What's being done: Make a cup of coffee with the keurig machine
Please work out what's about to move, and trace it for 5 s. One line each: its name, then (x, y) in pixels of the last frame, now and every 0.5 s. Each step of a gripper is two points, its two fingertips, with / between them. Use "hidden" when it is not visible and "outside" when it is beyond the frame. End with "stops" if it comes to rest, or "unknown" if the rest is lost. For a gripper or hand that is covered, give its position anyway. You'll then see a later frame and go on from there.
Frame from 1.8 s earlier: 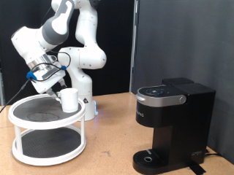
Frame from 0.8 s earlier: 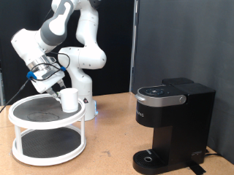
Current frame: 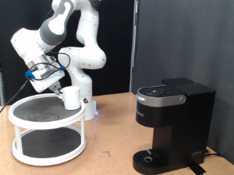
white mug: (71, 98) (72, 89) (78, 84) (86, 86) (94, 90) (100, 96) (104, 108) (110, 122) (117, 132) (127, 137) (134, 141)
gripper: (60, 93)/(59, 93) (61, 84)/(61, 84) (67, 78)/(67, 78) (72, 77)/(72, 77) (83, 82)/(83, 82) (88, 87)/(88, 87) (93, 99)/(93, 99) (100, 113)/(100, 113) (105, 124)/(105, 124) (116, 130)/(116, 130) (123, 131)/(123, 131)

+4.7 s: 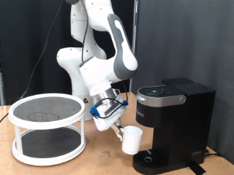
white mug: (131, 140) (137, 143) (142, 145) (144, 149) (144, 150) (144, 150) (144, 150) (144, 150) (147, 151) stops
gripper: (119, 130)/(119, 130) (126, 132)/(126, 132) (131, 135)/(131, 136) (134, 137)/(134, 137) (136, 136)/(132, 141) (129, 133)/(124, 142) (127, 132)/(122, 142) (131, 130)/(128, 140) (135, 129)/(132, 139) (122, 127)/(119, 137) (126, 119)/(124, 129)

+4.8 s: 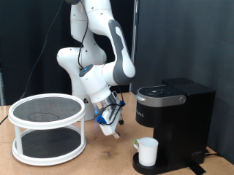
gripper: (122, 125)/(118, 135) (131, 108)/(130, 119) (134, 92)/(134, 101) (134, 75)/(136, 83) (135, 61)/(137, 67) (137, 53)/(138, 57) (139, 52)/(144, 50) (139, 53)/(147, 52) (147, 50)/(159, 48) (151, 52)/(164, 53) (150, 60)/(164, 61)

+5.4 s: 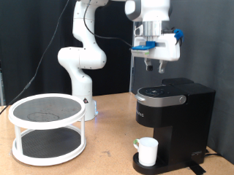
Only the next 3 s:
gripper: (151, 70)/(159, 72) (153, 83)/(153, 83) (152, 91)/(152, 91) (152, 91)/(152, 91) (152, 92)/(152, 92) (152, 92)/(152, 92) (157, 91)/(157, 91)

